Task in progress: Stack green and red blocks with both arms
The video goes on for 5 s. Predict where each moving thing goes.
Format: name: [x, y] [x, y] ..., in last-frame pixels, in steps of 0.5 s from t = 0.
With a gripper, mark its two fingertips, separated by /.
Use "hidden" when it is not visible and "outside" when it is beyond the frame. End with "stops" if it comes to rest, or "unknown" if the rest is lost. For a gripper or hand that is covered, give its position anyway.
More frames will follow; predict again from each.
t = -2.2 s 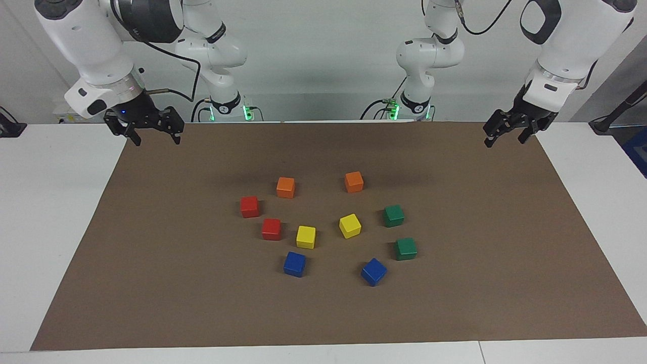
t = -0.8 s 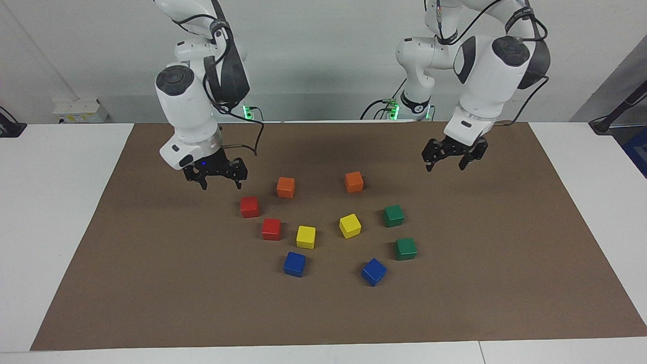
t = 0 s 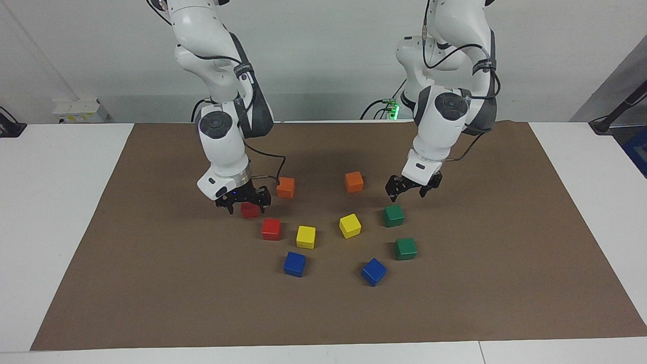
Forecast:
red block: [250, 206] [250, 206] [251, 207] [201, 217] [173, 228] stops
green block: [393, 215] [393, 215] [393, 215] [393, 215] [393, 217] [423, 216] [454, 215] [485, 214] [510, 214] stops
robot's left gripper: [394, 201]/[420, 196] [374, 212]/[400, 207] [376, 215]/[400, 210] [377, 223]/[400, 219] [383, 226]/[398, 224] [411, 225]/[427, 222] [483, 214]/[500, 212] [503, 213]/[520, 213] [500, 219]/[516, 220] [500, 221]/[516, 221] [496, 219]/[523, 220]
robot's right gripper: [233, 213]/[262, 212] [235, 214]/[263, 213] [244, 213]/[261, 212] [194, 222]/[212, 220] [165, 231]/[183, 230] [164, 234]/[181, 234] [164, 233]/[181, 234] [158, 228]/[187, 230] [170, 209]/[203, 209] [229, 211]/[262, 209] [252, 220]/[283, 223]

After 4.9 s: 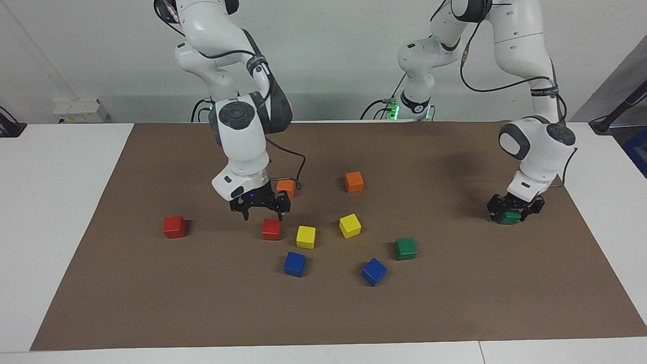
red block: [271, 229] [271, 229] [271, 229] [271, 229] [264, 227] [251, 224] [198, 217] [162, 219] stops
green block: [405, 248] [405, 248] [405, 248] [405, 248] [405, 248] [405, 248] [411, 248] [435, 244] [499, 216] [523, 205] [522, 205]
robot's left gripper: [496, 220]/[521, 220] [512, 215]/[542, 217] [470, 220]/[501, 221] [416, 236]/[446, 237] [399, 248]/[429, 249] [398, 254]/[427, 254] [402, 257]/[420, 257] [427, 251]/[445, 249] [499, 215]/[518, 217] [514, 212]/[533, 215] [513, 210]/[531, 213]
robot's right gripper: [248, 219]/[279, 220] [254, 228]/[283, 232] [254, 229]/[282, 235] [257, 229]/[284, 235] [260, 231]/[281, 235] [244, 226]/[261, 228] [192, 218]/[212, 217] [157, 222]/[176, 220] stops

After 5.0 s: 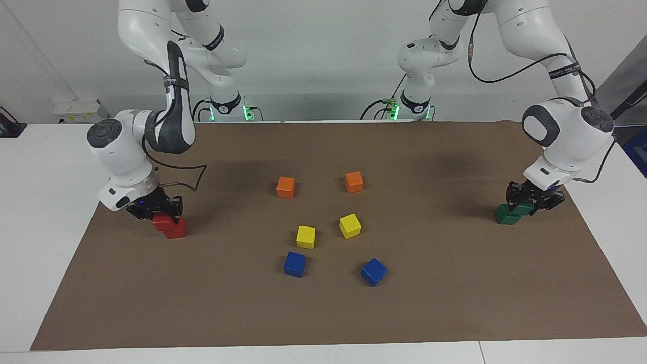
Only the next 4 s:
robot's left gripper: [513, 209]/[532, 213] [510, 211]/[527, 214] [512, 213]/[530, 216] [504, 210]/[534, 215] [517, 205]/[549, 211] [523, 183]/[555, 184] [513, 148]/[544, 146] [506, 132]/[536, 129] [494, 133]/[524, 131]
robot's right gripper: [158, 224]/[176, 222] [160, 224]/[177, 222] [161, 224]/[179, 222] [161, 224]/[179, 222] [161, 224]/[179, 222] [154, 223]/[184, 219] [150, 222]/[181, 218] [143, 171]/[179, 167] [140, 145]/[176, 141]

